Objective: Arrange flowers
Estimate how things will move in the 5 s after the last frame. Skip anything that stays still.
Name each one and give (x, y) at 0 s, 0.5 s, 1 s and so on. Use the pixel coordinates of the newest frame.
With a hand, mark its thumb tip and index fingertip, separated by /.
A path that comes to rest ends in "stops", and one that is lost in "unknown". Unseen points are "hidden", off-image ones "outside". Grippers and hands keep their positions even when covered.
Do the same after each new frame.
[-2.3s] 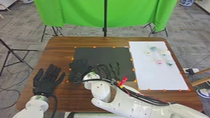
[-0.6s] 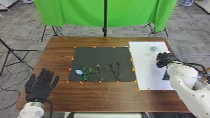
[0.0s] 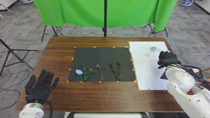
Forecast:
pink flower: hidden hidden (92, 51) (78, 63) (82, 62) (82, 62) stops
left robot hand: (58, 78)/(52, 73) (59, 77)/(54, 73) (60, 76)/(55, 71) (61, 74)/(57, 69) (62, 74)/(57, 69) (62, 72)/(58, 68) (62, 72)/(58, 67) (63, 72)/(58, 68) (60, 75)/(54, 70) (56, 76)/(50, 71) (55, 77)/(50, 72)
right robot hand: (159, 68)/(159, 62) (125, 57)/(125, 52) (93, 53)/(91, 48) (78, 65)/(75, 58) (82, 64)/(79, 57) (83, 64)/(82, 56) (84, 64)/(84, 55) (83, 65)/(84, 55) (108, 49)/(113, 38) (159, 51)/(164, 41) (169, 59)/(173, 50)

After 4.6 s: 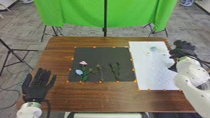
pale blue flower: (169, 66) hidden hidden hidden (116, 54) (95, 59) (94, 64) (93, 68) (93, 70) (93, 68) (94, 66)
left robot hand: (55, 76)/(50, 71) (56, 77)/(50, 73) (56, 78)/(50, 74) (57, 78)/(51, 74) (58, 77)/(53, 73) (59, 77)/(54, 72) (61, 76)/(55, 72) (61, 76)/(56, 72) (61, 77)/(55, 72) (60, 77)/(55, 72) (59, 78)/(53, 73)
right robot hand: (170, 53)/(175, 43) (169, 61)/(173, 52) (167, 68)/(171, 61) (165, 69)/(165, 64) (124, 58)/(124, 53) (95, 61)/(94, 55) (94, 65)/(93, 57) (94, 69)/(92, 60) (94, 71)/(92, 61) (94, 70)/(92, 61) (101, 61)/(101, 50)

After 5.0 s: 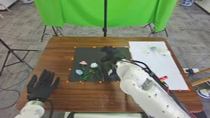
right robot hand: (101, 60)/(102, 50) (146, 49)/(148, 42) (148, 54)/(148, 47) (146, 57)/(147, 51) (144, 61)/(146, 54) (141, 59)/(141, 54) (137, 58)/(137, 54) (123, 62)/(122, 57) (107, 66)/(106, 60) (101, 69)/(100, 62) (101, 69)/(100, 61)

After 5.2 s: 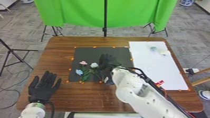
large white flower: (165, 53) (165, 53) (164, 52) (162, 53) (156, 54) (138, 55) (112, 57) (112, 60) (112, 61) (112, 62) (113, 63)
left robot hand: (60, 79)/(55, 74) (60, 79)/(55, 74) (59, 79)/(54, 74) (60, 78)/(54, 74) (60, 78)/(56, 73) (63, 76)/(58, 71) (66, 71)/(62, 67) (66, 72)/(62, 67) (65, 73)/(61, 69) stops
right robot hand: (101, 69)/(100, 59) (122, 54)/(124, 46) (152, 52)/(154, 45) (162, 57)/(164, 49) (157, 58)/(158, 51) (140, 58)/(140, 51) (115, 60)/(114, 52) (115, 63)/(113, 54) (115, 65)/(113, 55) (118, 63)/(115, 53) (132, 53)/(131, 42)

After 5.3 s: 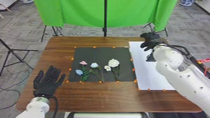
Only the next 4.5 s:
teal flower: hidden (153, 49) (152, 51) (144, 54) (132, 58) (129, 62) (126, 67) (123, 70) stops
left robot hand: (64, 74)/(59, 69) (63, 75)/(59, 69) (61, 74)/(56, 69) (59, 72)/(53, 68) (57, 70)/(51, 66) (56, 71)/(51, 66) (55, 71)/(50, 67) (56, 71)/(51, 66) (55, 68)/(51, 64) (49, 65)/(45, 60)
right robot hand: (141, 47)/(141, 36) (154, 49)/(151, 42) (152, 55)/(151, 48) (144, 58)/(144, 52) (133, 61)/(132, 54) (129, 65)/(128, 57) (126, 69)/(125, 60) (123, 72)/(123, 61) (131, 55)/(133, 46) (142, 44)/(146, 32)

